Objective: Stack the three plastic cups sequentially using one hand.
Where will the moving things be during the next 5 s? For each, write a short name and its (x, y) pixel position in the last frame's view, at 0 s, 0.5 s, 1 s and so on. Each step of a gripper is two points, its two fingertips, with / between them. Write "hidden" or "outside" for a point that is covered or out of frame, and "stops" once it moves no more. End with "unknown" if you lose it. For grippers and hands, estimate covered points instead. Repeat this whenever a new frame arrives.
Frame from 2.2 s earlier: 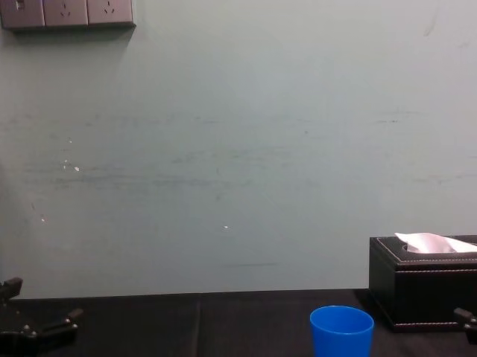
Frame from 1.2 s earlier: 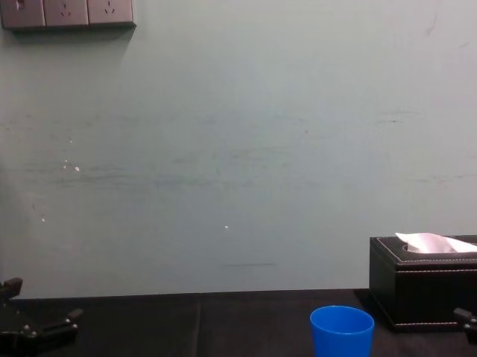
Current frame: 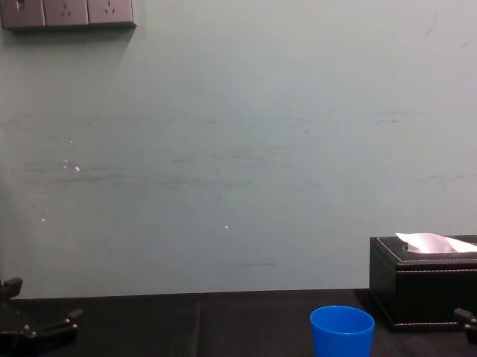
right gripper: (458, 314)/(476, 286) (466, 301)/(476, 274) outside outside outside outside outside outside outside outside outside

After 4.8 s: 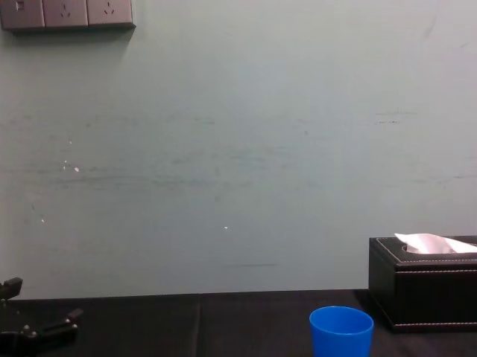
purple plastic cup: hidden hidden hidden hidden hidden (451, 356) (450, 345) (418, 286) (382, 239) (353, 252) (342, 267)
right gripper: outside outside outside outside outside outside outside outside (356, 237)/(403, 219) (329, 251)/(373, 233) (317, 266)/(362, 248)

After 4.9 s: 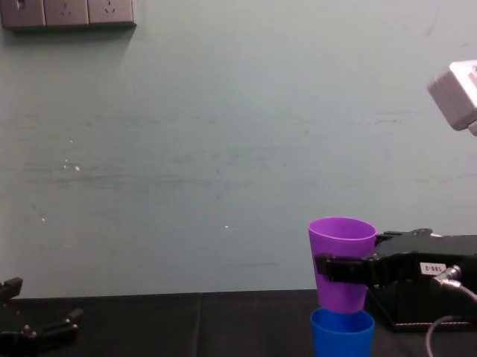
purple plastic cup: (342, 265) (342, 275) (342, 285) (342, 293) (341, 298) (341, 329) (341, 336) stops
right gripper: (317, 264)/(361, 245) (317, 275)/(362, 256) (317, 286)/(362, 267) (317, 295)/(362, 275) (317, 301)/(362, 280) (313, 304)/(363, 277) (312, 304)/(363, 276) (327, 285)/(378, 258) (368, 310)/(417, 277) (388, 356)/(433, 345) outside

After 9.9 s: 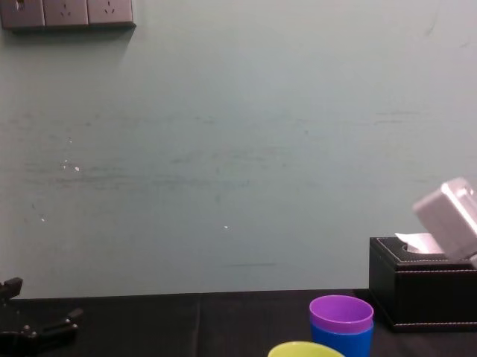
lime green plastic cup: (306, 356) (323, 313) (340, 270) (353, 237) (350, 248) (348, 259) (346, 270) (345, 281) (343, 292) (342, 310) (341, 328)
right gripper: outside outside outside (324, 236)/(371, 218) (322, 247)/(369, 228) (320, 258)/(366, 239) (319, 269)/(364, 250) (319, 281)/(363, 262) (317, 286)/(363, 266) (315, 287)/(363, 265) (319, 281)/(369, 258)

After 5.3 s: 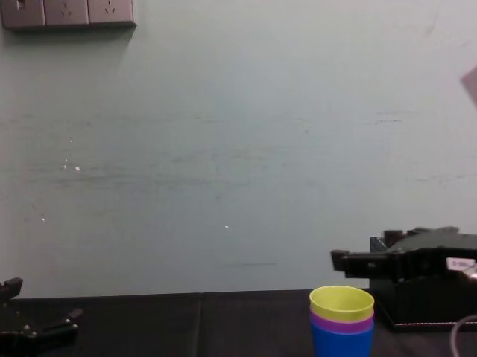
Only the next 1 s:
right gripper: (335, 260)/(387, 239) (421, 276)/(476, 251) (451, 302)/(476, 275)

